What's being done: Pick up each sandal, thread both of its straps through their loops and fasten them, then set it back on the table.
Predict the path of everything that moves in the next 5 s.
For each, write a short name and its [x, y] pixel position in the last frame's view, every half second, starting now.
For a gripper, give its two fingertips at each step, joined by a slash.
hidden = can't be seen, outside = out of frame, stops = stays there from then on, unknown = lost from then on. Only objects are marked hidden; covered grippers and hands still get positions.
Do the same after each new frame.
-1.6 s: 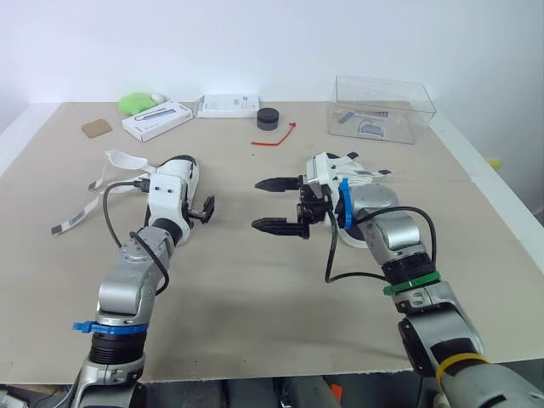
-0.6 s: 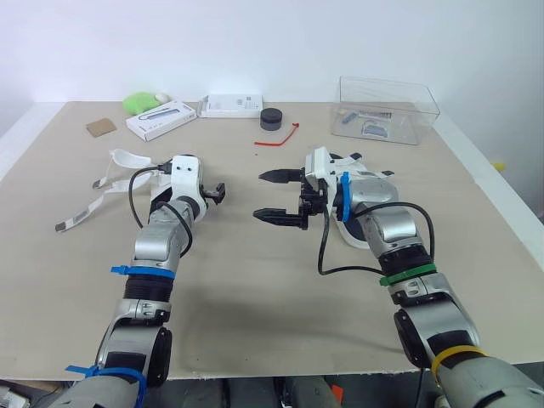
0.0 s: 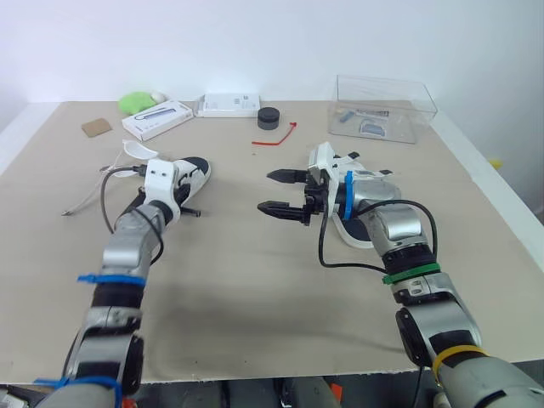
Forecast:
white and black strap sandal: [165, 195] [190, 236] [212, 269] [217, 266] [221, 263] [225, 261] stops
left gripper: [176, 189]/[180, 190] [206, 243]/[209, 246] [228, 285]/[230, 291] [223, 274]/[226, 295] [218, 263]/[222, 299] [210, 255]/[216, 303] [210, 224]/[225, 259] [211, 215]/[220, 215] [220, 218]/[229, 203] [231, 221]/[244, 198] [238, 208]/[244, 197]
right gripper: [266, 175]/[257, 207] [271, 178]/[265, 210] [276, 182]/[273, 214] [280, 186]/[276, 218] [285, 190]/[280, 222] [292, 204]/[287, 230] [284, 245]/[282, 252] [277, 258]/[274, 261] [274, 259]/[272, 263] stops

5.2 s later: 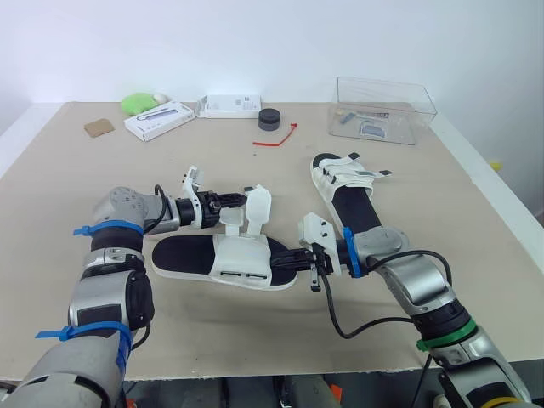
white and black strap sandal: [225, 261] [215, 251] [214, 248] [216, 251] [217, 260] [214, 270] [212, 275] [216, 257] stops
left gripper: [245, 202]/[247, 199] [235, 190]/[237, 188] [244, 209]/[247, 209] [253, 220]/[255, 222] [250, 229]/[251, 232] [239, 239]/[239, 243] [236, 228]/[236, 232] [244, 223]/[243, 228] [235, 218]/[243, 248] [228, 226]/[232, 266] [228, 244]/[235, 288]
right gripper: [272, 259]/[270, 263] [266, 262]/[264, 265] [261, 248]/[259, 251] [260, 241]/[259, 244] [261, 244]/[260, 247] [260, 251]/[259, 255] [259, 253]/[259, 258] stops

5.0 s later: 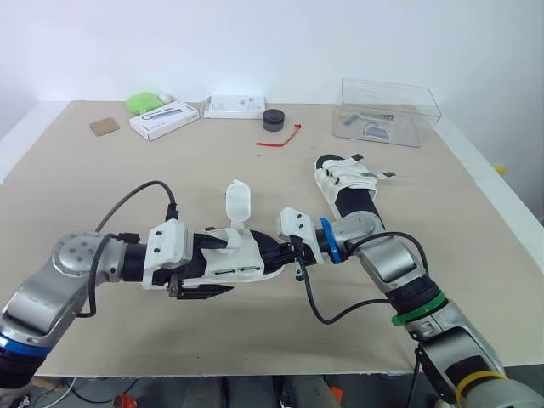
left gripper: [228, 244]/[235, 288] [228, 269]/[230, 315] [227, 250]/[231, 301] [198, 236]/[209, 280] [188, 214]/[206, 247] [193, 209]/[212, 239] [197, 209]/[214, 241] [201, 206]/[217, 239] [205, 202]/[219, 236] [207, 198]/[221, 233] [216, 200]/[224, 236]

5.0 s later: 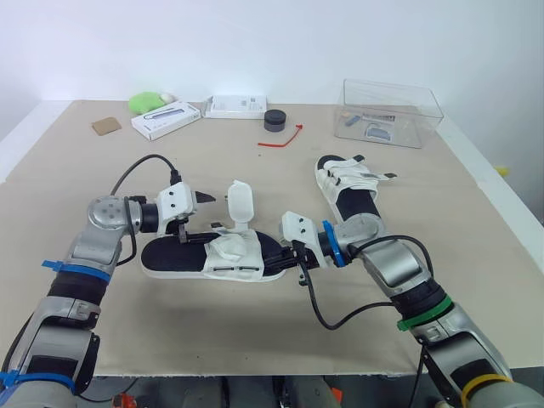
white and black strap sandal: [215, 255] [218, 250] [223, 250] [227, 250] [230, 254] [231, 263] [231, 271] [230, 269] [228, 267] [225, 261] [222, 256]
left gripper: [216, 200]/[224, 236] [224, 218]/[224, 223] [223, 220]/[223, 224] [222, 221]/[222, 225] [222, 225]/[223, 229] [226, 233]/[226, 236] [229, 238]/[229, 242] [230, 236]/[230, 240] [231, 233]/[231, 236] [231, 227]/[231, 230] [232, 221]/[232, 224]
right gripper: [259, 258]/[258, 263] [259, 260]/[258, 264] [257, 256]/[255, 260] [254, 252]/[252, 256] [256, 247]/[254, 252] [263, 243]/[262, 247] [272, 241]/[270, 245] [269, 247]/[268, 251] stops

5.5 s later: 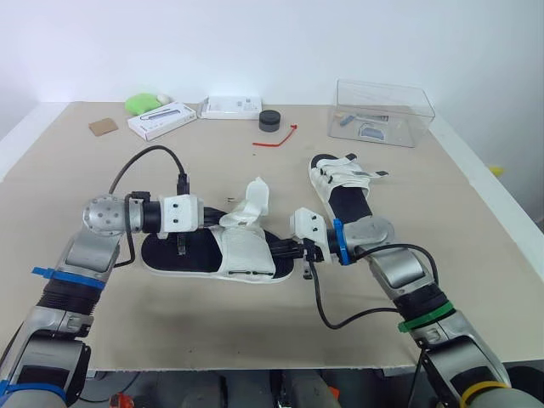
white and black strap sandal: [219, 252] [219, 255] [219, 258] [218, 262] [214, 264] [212, 264] stops
left gripper: [233, 216]/[233, 219] [237, 214]/[236, 218] [241, 211]/[240, 216] [245, 209]/[243, 215] [256, 256]/[252, 267] [248, 212]/[247, 258] [227, 261]/[235, 311] [232, 289]/[247, 321] [244, 303]/[262, 322] [234, 294]/[247, 303] [218, 278]/[225, 280]
right gripper: [265, 247]/[264, 252] [264, 249]/[263, 253] [262, 251]/[262, 255] [261, 252]/[260, 257] [257, 254]/[256, 258] [254, 256]/[254, 260] stops

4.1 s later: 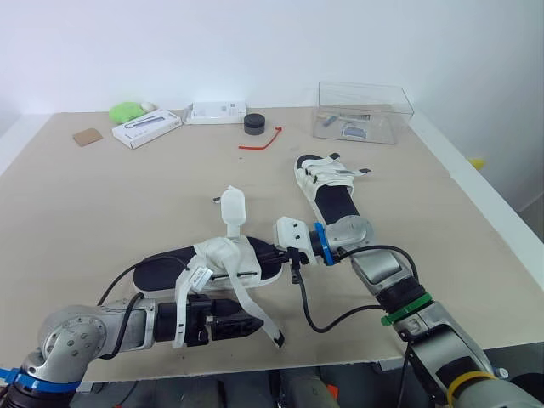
left gripper: [246, 306]/[264, 322] [231, 290]/[243, 299] [215, 275]/[221, 275] [201, 239]/[204, 237] [202, 236]/[204, 235] [203, 232]/[206, 230] [202, 237]/[205, 235] [206, 245]/[208, 243] [211, 257]/[213, 256] [212, 255]/[217, 258] [213, 231]/[220, 237]

